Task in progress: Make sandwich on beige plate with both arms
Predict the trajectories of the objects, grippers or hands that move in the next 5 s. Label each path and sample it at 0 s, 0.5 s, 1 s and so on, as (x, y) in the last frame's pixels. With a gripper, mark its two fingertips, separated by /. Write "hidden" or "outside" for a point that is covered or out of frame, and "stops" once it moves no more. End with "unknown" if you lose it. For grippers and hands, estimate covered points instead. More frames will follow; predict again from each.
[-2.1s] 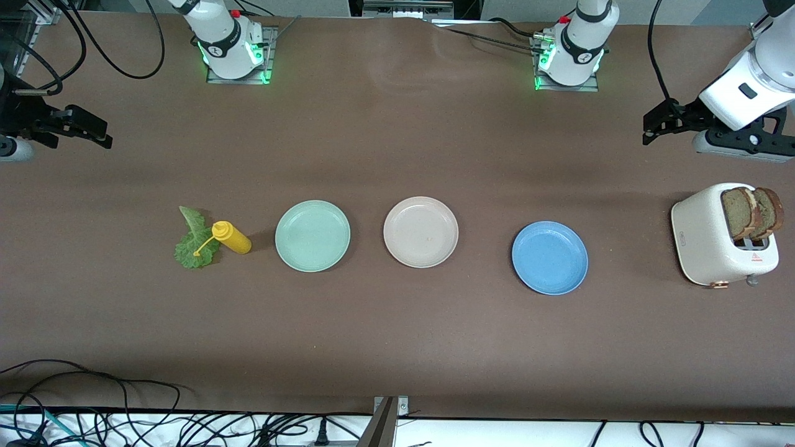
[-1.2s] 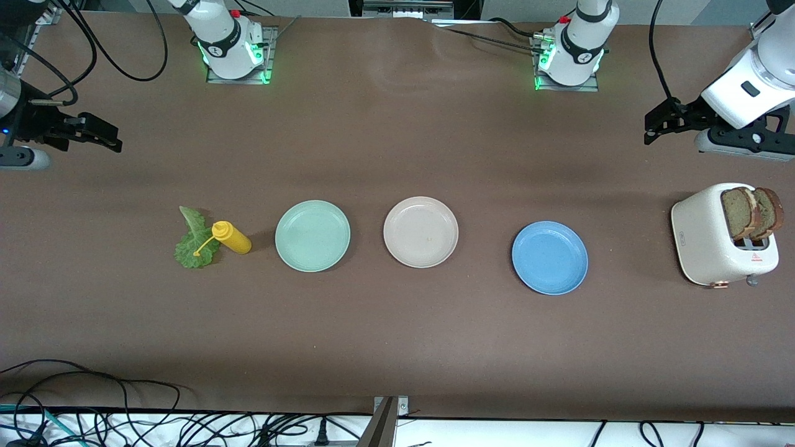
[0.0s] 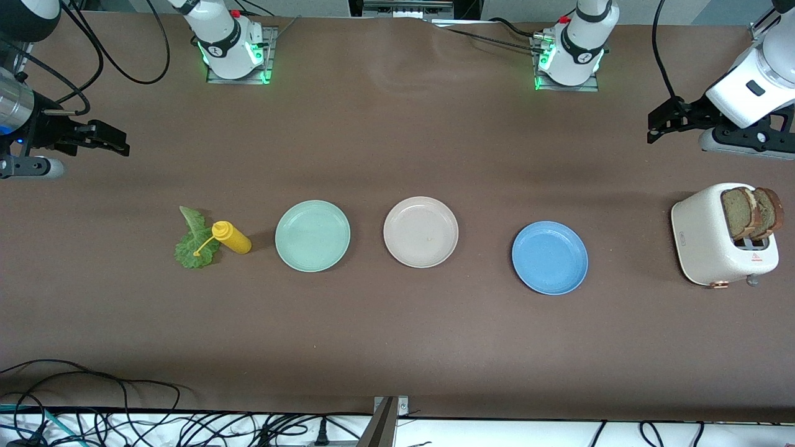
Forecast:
robot's left gripper: (651, 139)/(700, 146) (651, 139)/(700, 146) (651, 139)/(700, 146) (651, 139)/(700, 146) (651, 139)/(700, 146) (652, 140)/(701, 146) (653, 140)/(703, 147) (654, 140)/(703, 147) (683, 153)/(732, 155) (723, 177)/(771, 173) (729, 209)/(773, 209)
robot's right gripper: (78, 151)/(125, 151) (78, 151)/(125, 152) (78, 151)/(125, 152) (77, 150)/(124, 150) (77, 148)/(125, 148) (78, 148)/(126, 149) (77, 148)/(125, 149) (81, 150)/(128, 151) (98, 163)/(142, 164) (116, 178)/(157, 178) (122, 192)/(160, 193)

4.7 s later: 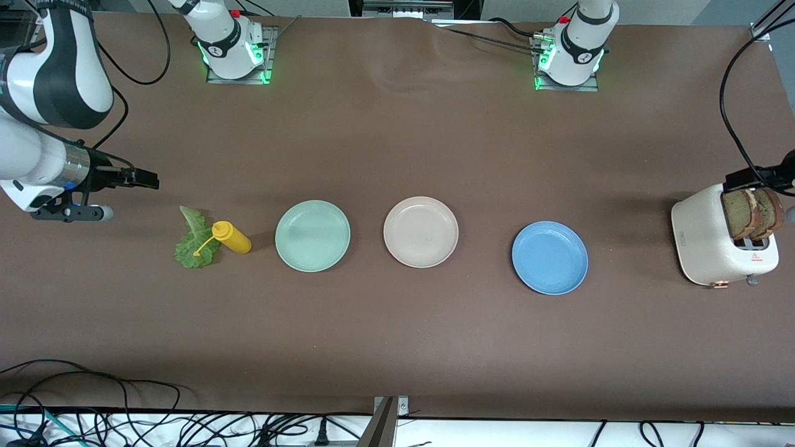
green lettuce leaf: (195, 240) (195, 240) (195, 240) (195, 240) (195, 240) (195, 240) (195, 241) (195, 244) (163, 245) (177, 231) (194, 216)
bread slice: (738, 214) (738, 214) (738, 214) (738, 214) (739, 215) (738, 216) (661, 218) (540, 209) (450, 210) (430, 220) (415, 230)
robot's left gripper: (726, 188)/(774, 186) (721, 213)/(761, 214) (724, 206)/(746, 206) (736, 199)/(745, 199) (741, 201)/(745, 200) (751, 195)/(755, 195) (683, 193)/(687, 194) (555, 186)/(558, 187) (467, 195)/(469, 197) (431, 213)/(433, 214) (431, 218)/(433, 220)
robot's right gripper: (116, 183)/(155, 184) (128, 197)/(165, 198) (137, 204)/(171, 206) (149, 211)/(182, 213) (160, 216)/(192, 217) (168, 218)/(199, 219) (176, 220)/(203, 221) (189, 222)/(192, 222) (159, 218)/(160, 218) (141, 201)/(142, 201) (189, 183)/(190, 183)

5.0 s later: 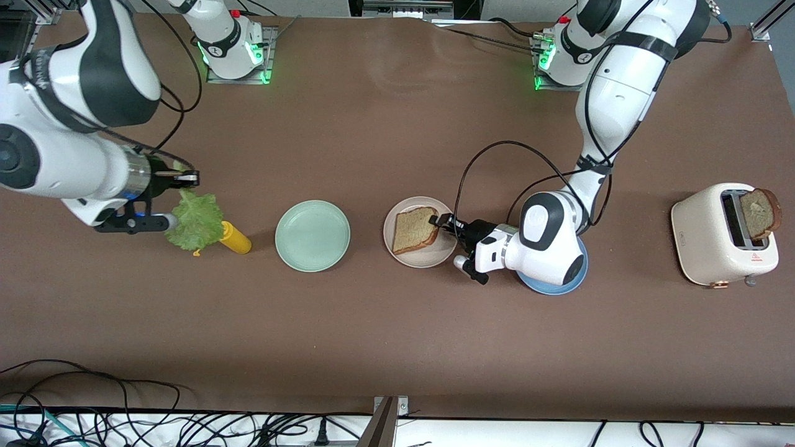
green lettuce leaf: (194, 216) (221, 212) (266, 216) (319, 223) (365, 227) (402, 230) (416, 233) (421, 231) stops
robot's left gripper: (431, 218)/(433, 220) (432, 222)/(440, 229) (453, 225)/(473, 243) (499, 234)/(527, 254) (549, 208)/(590, 227) (602, 175)/(651, 189) (637, 167)/(686, 175) (637, 157)/(687, 164) (632, 150)/(682, 157) stops
robot's right gripper: (188, 183)/(189, 183) (217, 177)/(219, 177) (260, 182)/(261, 182) (320, 193)/(322, 193) (375, 199)/(377, 200) (407, 202)/(409, 203) (424, 209)/(426, 209) (422, 202)/(437, 207) (406, 201)/(435, 212) (345, 213)/(379, 228) (300, 212)/(337, 224)

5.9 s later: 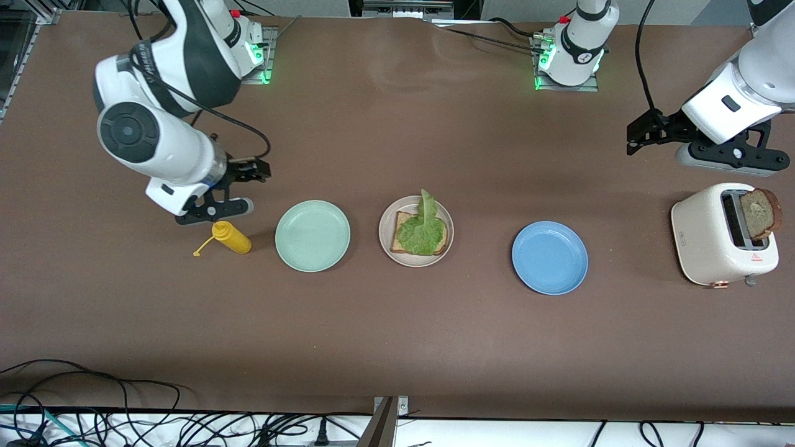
robot's right gripper: (219, 185)/(260, 178) (181, 193)/(216, 171) (166, 216)/(194, 188) (171, 219)/(190, 189) (188, 230)/(205, 201) (198, 241)/(214, 213) (212, 250)/(228, 220) (221, 253)/(236, 224) (228, 255)/(242, 226) (235, 256)/(249, 228) (247, 250)/(253, 237)

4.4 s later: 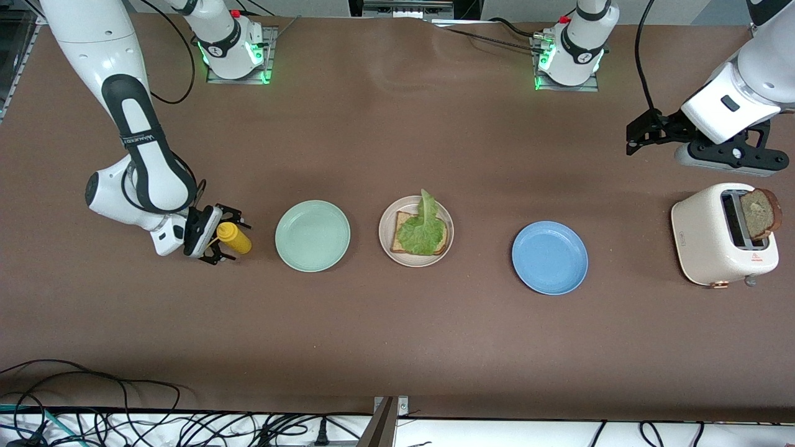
yellow mustard bottle: (234, 237) (236, 241) (242, 248) (257, 245) (285, 233) (314, 222) (337, 213) (346, 211) (346, 211) (336, 212) (327, 213)
robot's right gripper: (233, 256)/(247, 228) (245, 250)/(251, 236) (248, 254)/(255, 243) (257, 244)/(265, 232) (278, 231)/(286, 219) (317, 214)/(324, 202) (333, 214)/(339, 202) (342, 212)/(346, 200) (342, 210)/(345, 198) (343, 209)/(345, 197) (328, 214)/(332, 201)

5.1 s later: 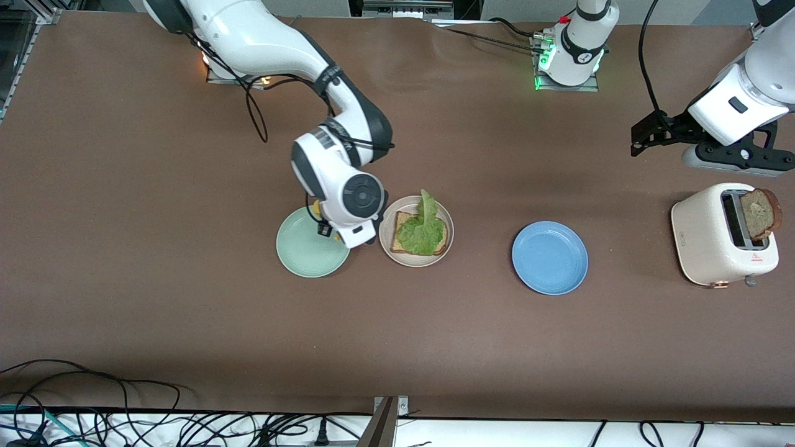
yellow mustard bottle: (325, 214) (293, 212) (246, 221) (209, 230) (212, 234) (218, 238) (221, 239) (226, 242) (220, 242) stops
robot's right gripper: (322, 215)/(326, 202) (279, 216)/(284, 202) (230, 224)/(236, 209) (209, 241)/(214, 227) (213, 247)/(218, 233) (227, 250)/(231, 237) (230, 252)/(234, 239) (232, 253)/(237, 239) (221, 261)/(230, 237) (209, 261)/(220, 234) (199, 250)/(211, 223)

